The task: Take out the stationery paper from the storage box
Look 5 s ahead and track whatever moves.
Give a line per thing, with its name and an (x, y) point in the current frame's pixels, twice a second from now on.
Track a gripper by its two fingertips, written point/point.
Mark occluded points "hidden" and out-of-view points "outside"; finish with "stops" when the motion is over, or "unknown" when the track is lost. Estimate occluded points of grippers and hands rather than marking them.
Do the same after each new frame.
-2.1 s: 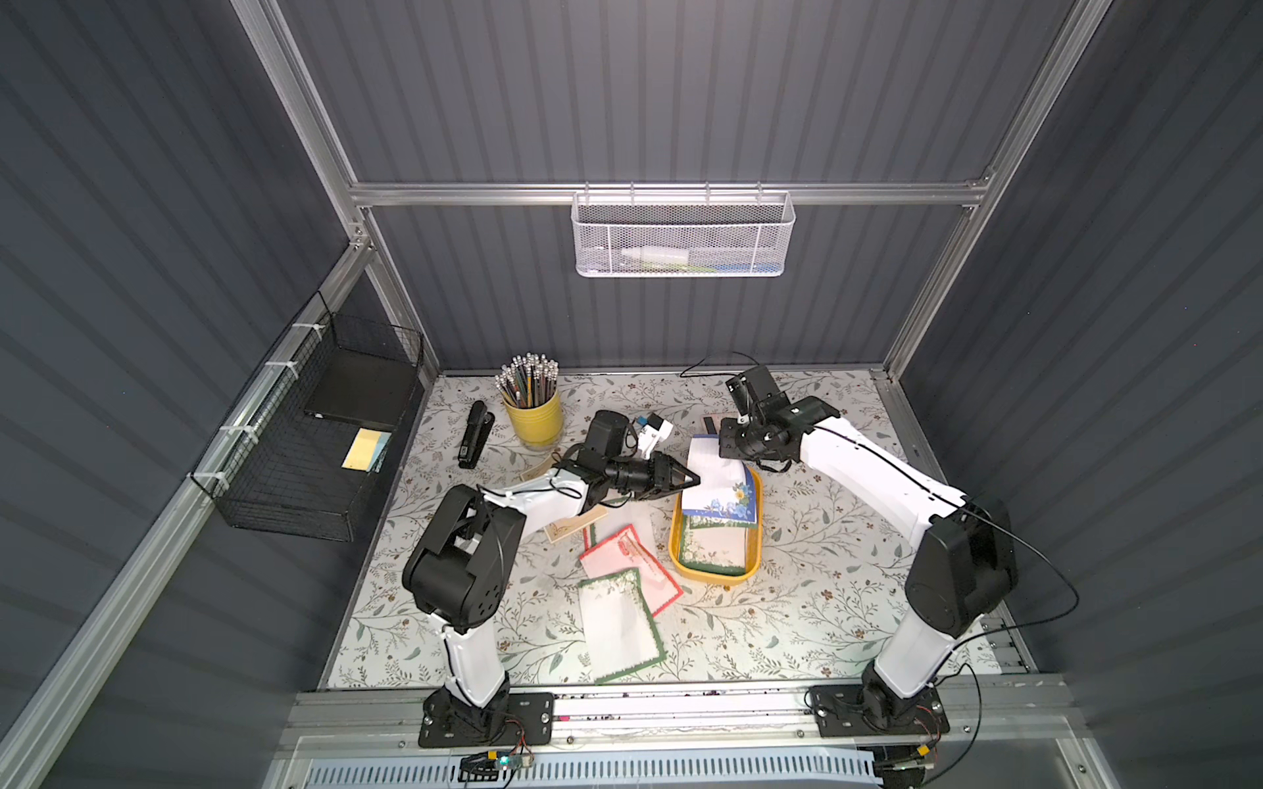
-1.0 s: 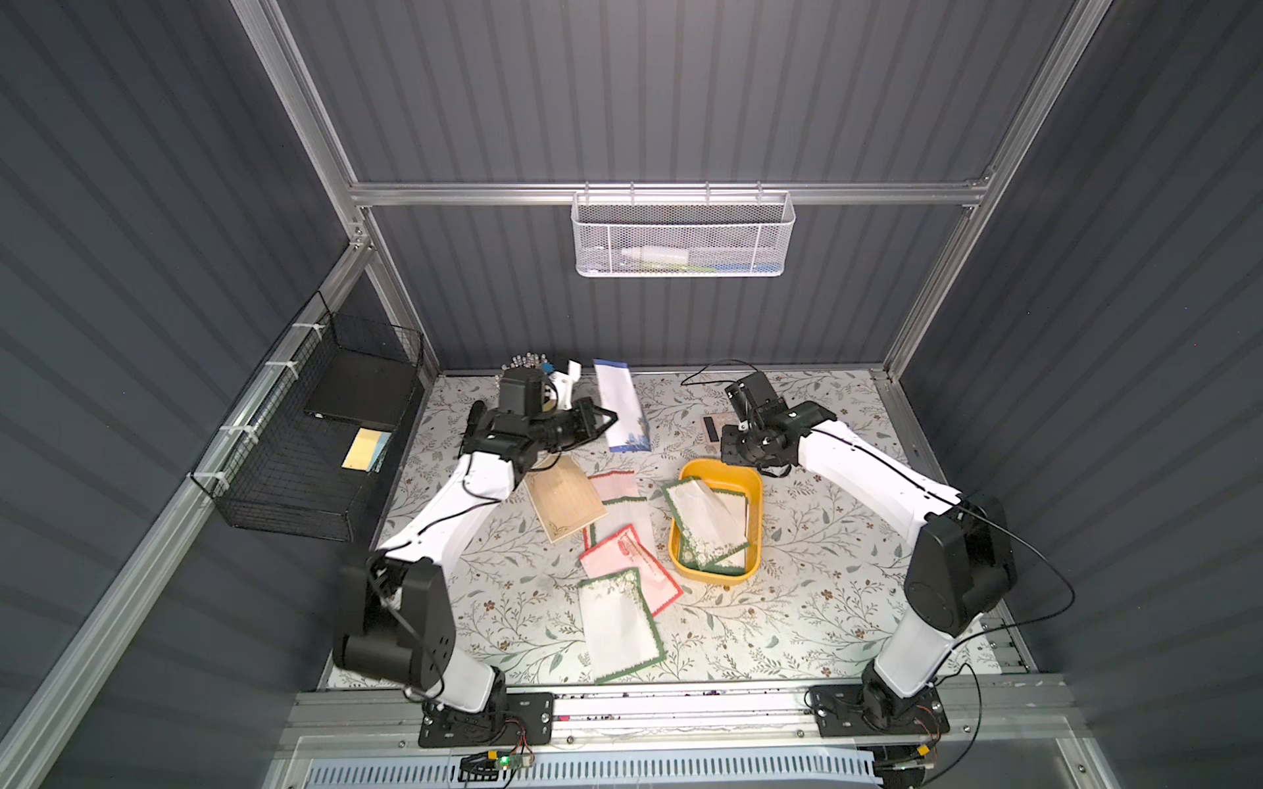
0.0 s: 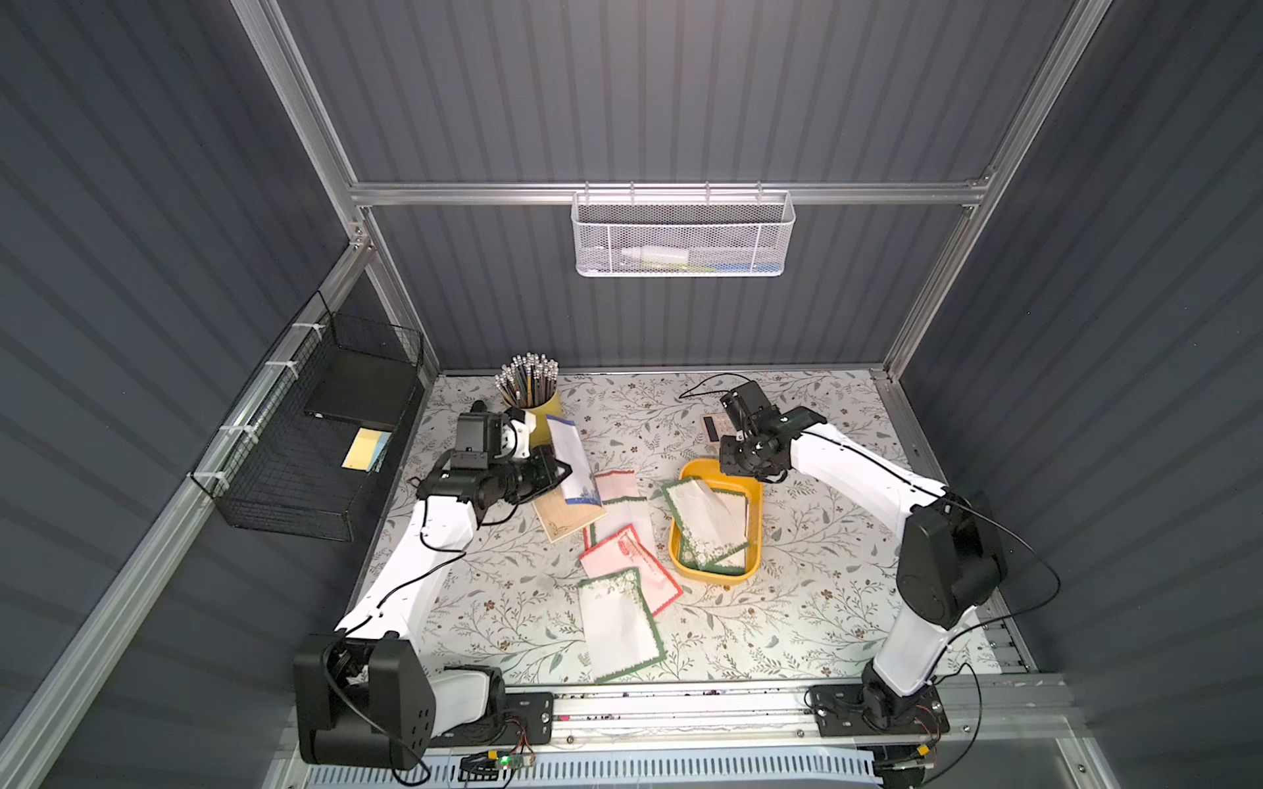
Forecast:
blue-bordered stationery paper: (572, 462) (568, 483) (562, 499) (555, 509) (551, 516) stops
left gripper: (572, 467)/(572, 471) (565, 487)/(565, 491) (559, 502)/(559, 506) (553, 502)/(553, 507) (521, 484)/(523, 494) (518, 471)/(522, 485) (586, 476)/(587, 488) (653, 481)/(653, 491) (667, 494)/(667, 504) (677, 497)/(677, 505) (680, 497)/(680, 502)

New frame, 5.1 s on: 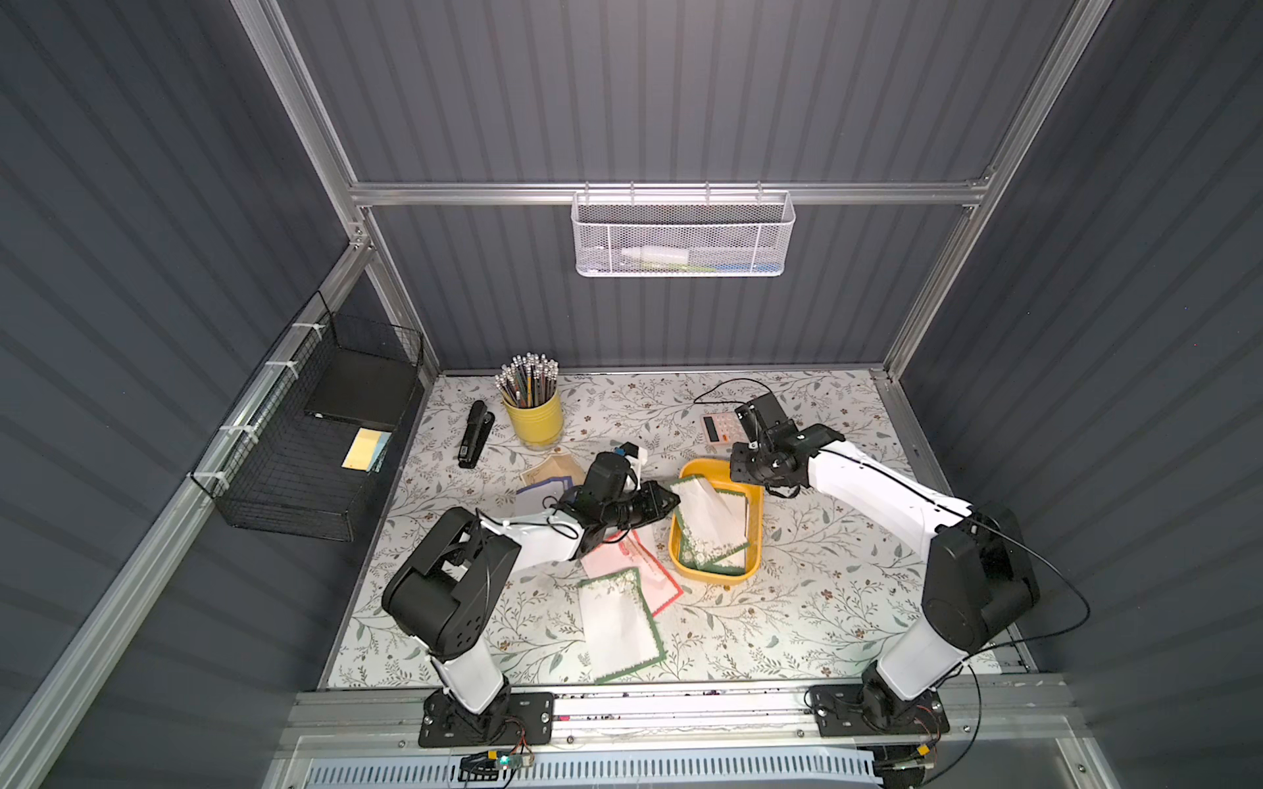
green-bordered stationery paper: (708, 519) (712, 517) (706, 496) (640, 472) (610, 498) (589, 517) (567, 530) (557, 550) (553, 562) stops
left gripper: (681, 497)/(681, 501) (683, 494)/(683, 498) (689, 469)/(689, 473) (629, 446)/(629, 450) (595, 470)/(595, 474) (575, 486)/(575, 490) (561, 507)/(561, 511) (542, 494)/(544, 504) (540, 461)/(543, 474) (563, 436)/(563, 446) (569, 438)/(569, 448)
right gripper: (732, 475)/(748, 481) (732, 475)/(748, 481) (739, 474)/(754, 480) (746, 470)/(762, 476) (745, 472)/(761, 478) (743, 474)/(759, 480) (740, 477)/(756, 483) (738, 480)/(755, 486) (725, 488)/(750, 493) (712, 503)/(746, 507) (711, 510)/(746, 512)

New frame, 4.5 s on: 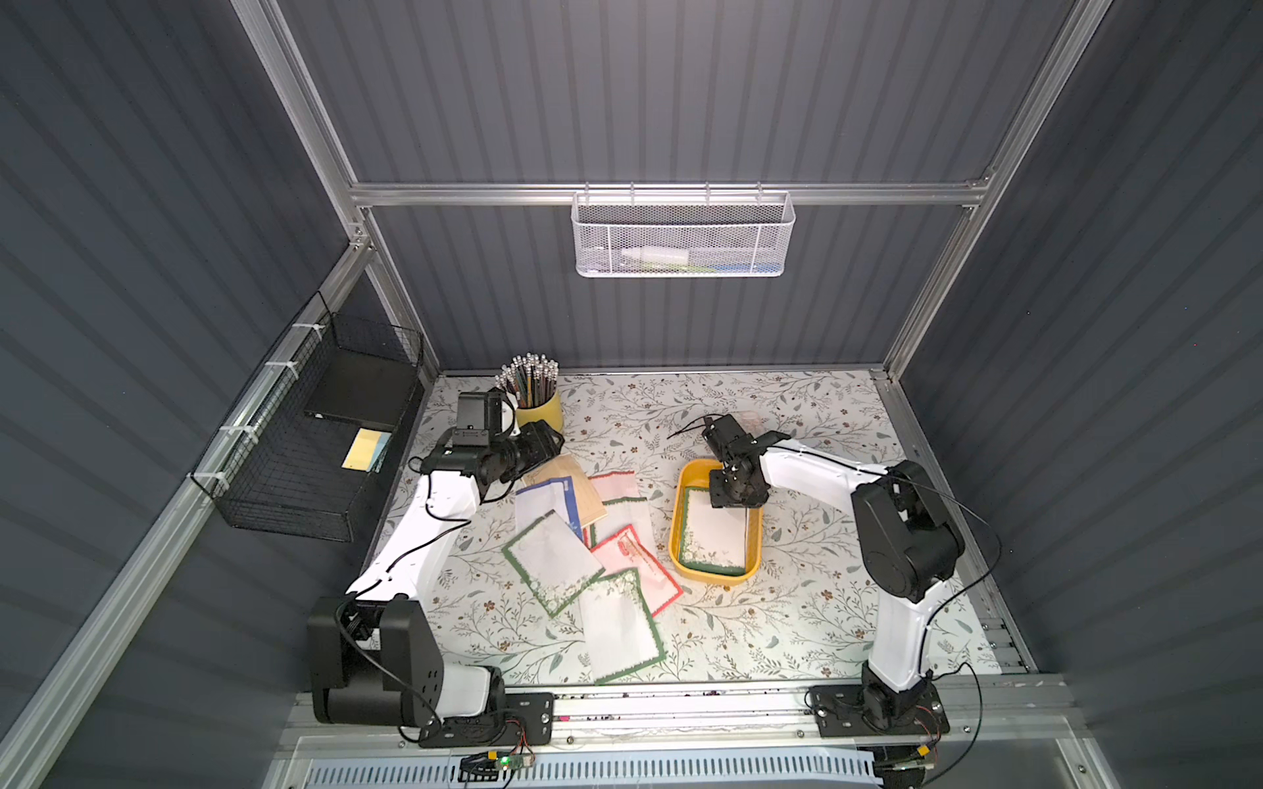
green-bordered stationery paper: (714, 529) (714, 529) (713, 529) (711, 527) (713, 527) (716, 528) (719, 528) (714, 525) (708, 522) (708, 505) (710, 499)
left gripper: (562, 436)/(562, 446) (569, 438)/(569, 447) (572, 441)/(572, 451) (572, 442)/(572, 452) (579, 445)/(579, 454) (587, 449)/(587, 457) (594, 452)/(594, 460) (592, 452)/(592, 460) (592, 452)/(592, 460) (594, 453)/(594, 461) (615, 450)/(615, 457)
right gripper: (712, 503)/(746, 507) (711, 510)/(746, 512) (710, 511)/(744, 516) (709, 511)/(744, 515) (708, 511)/(746, 514) (708, 511)/(748, 513) (708, 513)/(749, 515) (713, 515)/(741, 517) (716, 513)/(731, 515) (715, 489)/(723, 491) (717, 481)/(724, 483)

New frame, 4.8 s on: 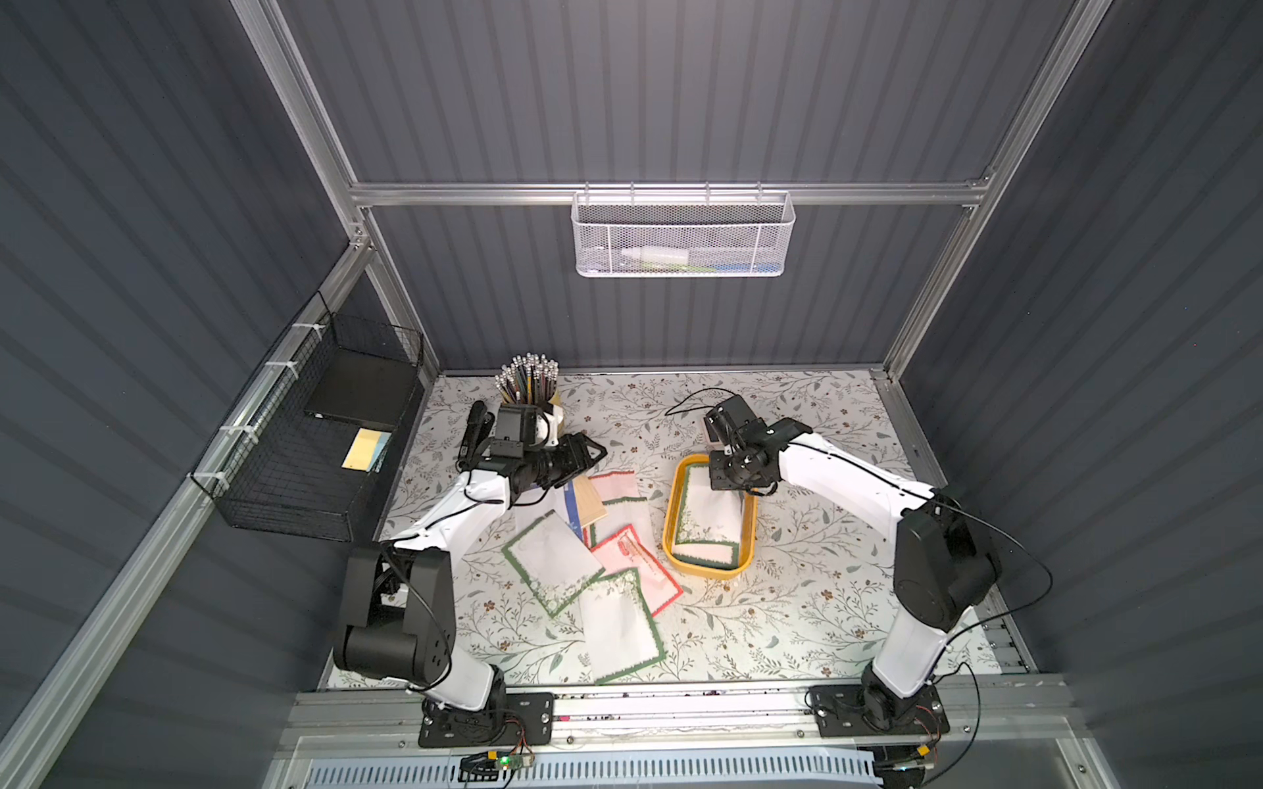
green-bordered stationery paper: (710, 505) (710, 488) (710, 471) (707, 471) (703, 471) (672, 468) (593, 475) (541, 504) (515, 506) (507, 514) (507, 523)
left gripper: (606, 448)/(606, 456) (632, 454)/(632, 461) (659, 460)/(659, 466) (672, 464)/(672, 469) (683, 467)/(683, 472) (664, 467)/(664, 471) (588, 475)/(588, 479) (535, 502)/(535, 506) (510, 504)/(510, 508) (493, 505)/(496, 511) (477, 507)/(483, 517)
right gripper: (716, 487)/(724, 489) (717, 470)/(724, 472) (718, 454)/(724, 456) (716, 454)/(724, 457) (713, 455)/(724, 459) (711, 456)/(726, 460) (713, 457)/(729, 463) (715, 461)/(731, 466) (716, 465)/(733, 469) (716, 469)/(735, 475) (712, 482)/(737, 486)

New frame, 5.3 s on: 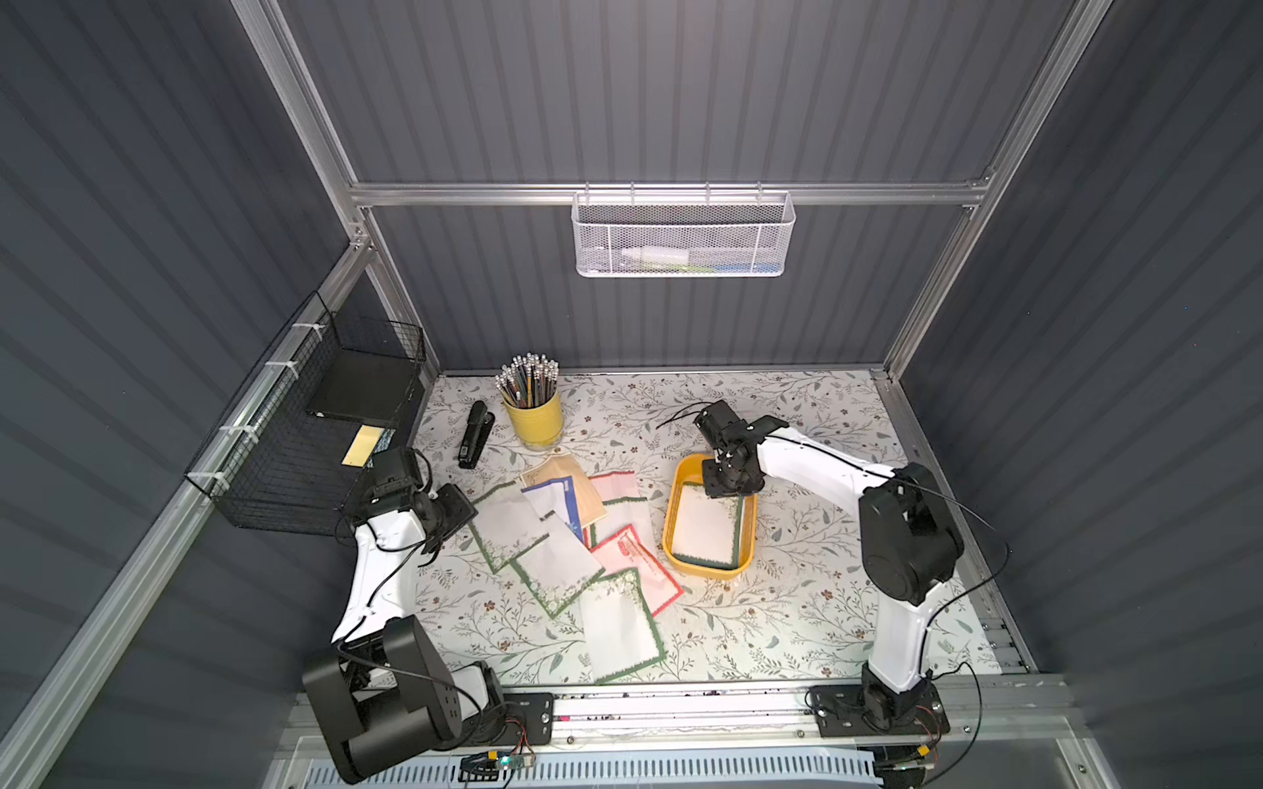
left gripper: (472, 505)/(478, 515) (503, 474)/(504, 487) (549, 460)/(548, 473) (586, 458)/(584, 469) (608, 455)/(606, 466) (623, 454)/(622, 464) (628, 456)/(628, 466) (629, 458)/(629, 468) (629, 460)/(629, 469) (632, 460)/(631, 469) (647, 460)/(645, 470)

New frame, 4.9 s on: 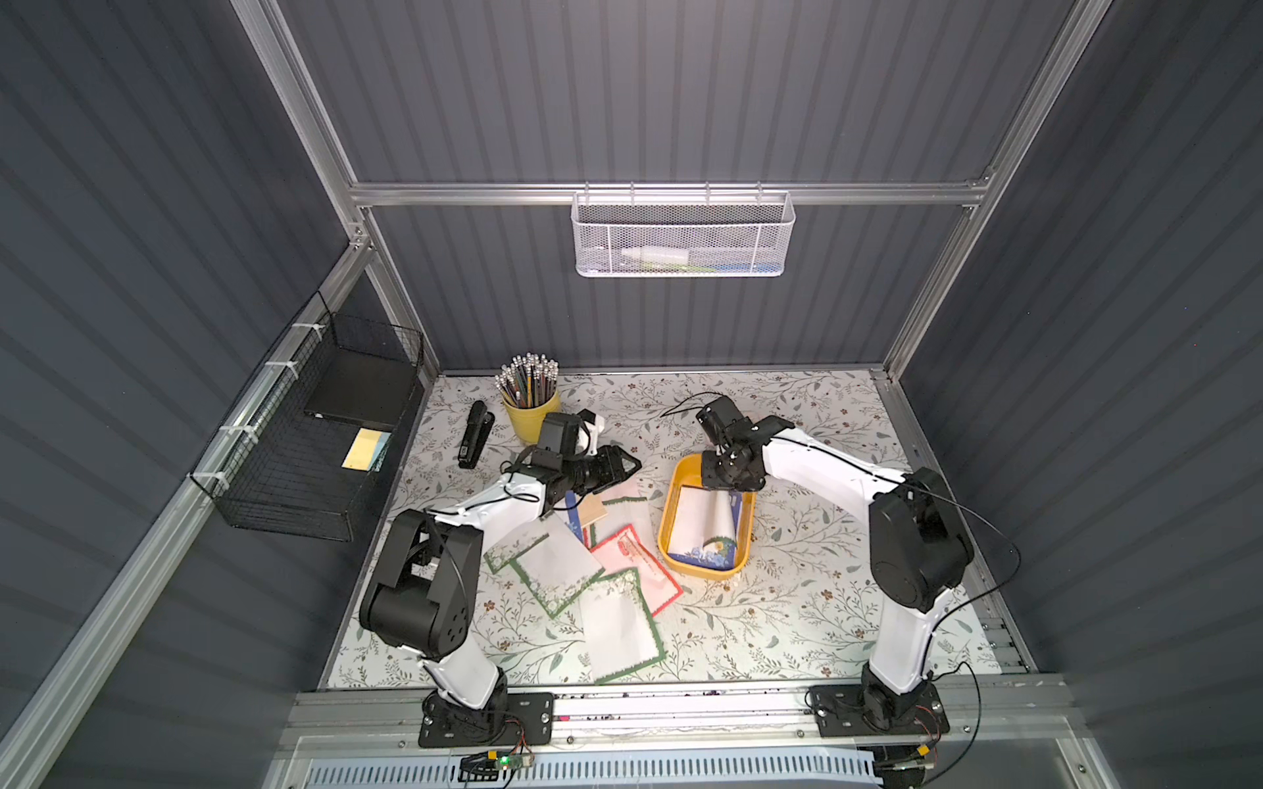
green-bordered stationery paper: (716, 509) (723, 478) (724, 453) (718, 453) (726, 455) (732, 462) (726, 462) (717, 450) (708, 438) (673, 413) (643, 427)
left gripper: (641, 460)/(639, 469) (667, 463)/(665, 472) (688, 467)/(686, 475) (697, 464)/(695, 483) (703, 460)/(703, 479) (705, 458)/(705, 475) (720, 458)/(718, 464) (719, 443)/(718, 448) (718, 428)/(718, 432) (676, 403)/(676, 408) (647, 407)/(647, 413)
right gripper: (714, 487)/(722, 489) (719, 450)/(723, 455) (720, 419)/(722, 425) (714, 417)/(716, 423) (720, 418)/(722, 424) (724, 424)/(726, 430) (716, 426)/(718, 432) (719, 434)/(724, 443) (722, 442)/(730, 454) (725, 450)/(735, 459) (726, 453)/(738, 461)

